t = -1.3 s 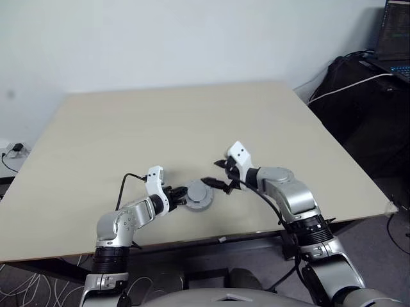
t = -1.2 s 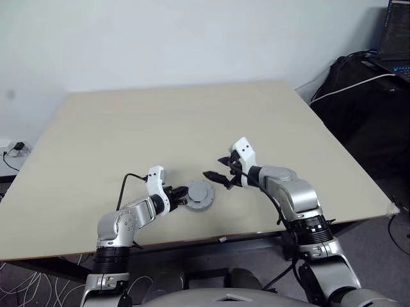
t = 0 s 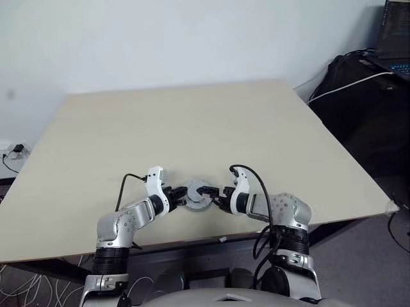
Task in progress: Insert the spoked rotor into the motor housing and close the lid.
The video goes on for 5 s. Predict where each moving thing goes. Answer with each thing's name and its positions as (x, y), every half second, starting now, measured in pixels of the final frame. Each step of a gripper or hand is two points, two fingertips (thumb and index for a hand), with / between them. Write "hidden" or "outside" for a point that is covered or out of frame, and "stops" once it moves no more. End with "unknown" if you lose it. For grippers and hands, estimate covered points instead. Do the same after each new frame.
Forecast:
gray round motor housing with lid: (197, 195) (193, 197) (193, 195) (191, 197) (191, 198) (192, 197) (191, 196) (193, 191) (188, 183) (182, 182) (176, 187)
left gripper: (188, 188)/(187, 202) (183, 188)/(183, 203) (182, 189)/(183, 202) (180, 189)/(181, 203) (181, 188)/(182, 203) (180, 189)/(183, 202) (183, 182)/(185, 198) (163, 178)/(167, 201) (155, 185)/(156, 201) (161, 187)/(164, 201) (164, 186)/(168, 202)
right gripper: (197, 190)/(205, 198) (190, 195)/(199, 204) (192, 187)/(200, 198) (187, 191)/(196, 202) (186, 192)/(196, 204) (189, 190)/(198, 201) (190, 192)/(197, 201) (193, 186)/(200, 197) (190, 177)/(197, 189) (185, 176)/(192, 188) (178, 180)/(187, 192)
human hand: outside outside outside outside outside (406, 200)/(399, 197) (396, 195)/(389, 192) (392, 192)/(384, 188) outside outside outside

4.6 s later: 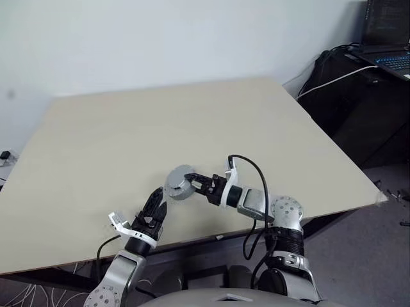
gray round motor housing with lid: (181, 182) (174, 188) (169, 191) (169, 193) (163, 192) (143, 180) (131, 171) (137, 159) (139, 163) (138, 169) (141, 170)
left gripper: (162, 187)/(166, 201) (164, 186)/(169, 202) (164, 185)/(168, 201) (163, 186)/(165, 201) (155, 185)/(157, 198) (136, 174)/(137, 187) (125, 166)/(126, 178) (131, 153)/(132, 165) (135, 156)/(136, 167) (138, 161)/(138, 173) (126, 205)/(156, 199)
right gripper: (184, 176)/(192, 188) (177, 181)/(186, 193) (173, 184)/(182, 196) (171, 188)/(181, 199) (175, 195)/(188, 200) (190, 195)/(208, 188) (194, 189)/(214, 175) (195, 190)/(215, 173) (196, 190)/(215, 174) (195, 190)/(215, 174) (215, 189)/(238, 180)

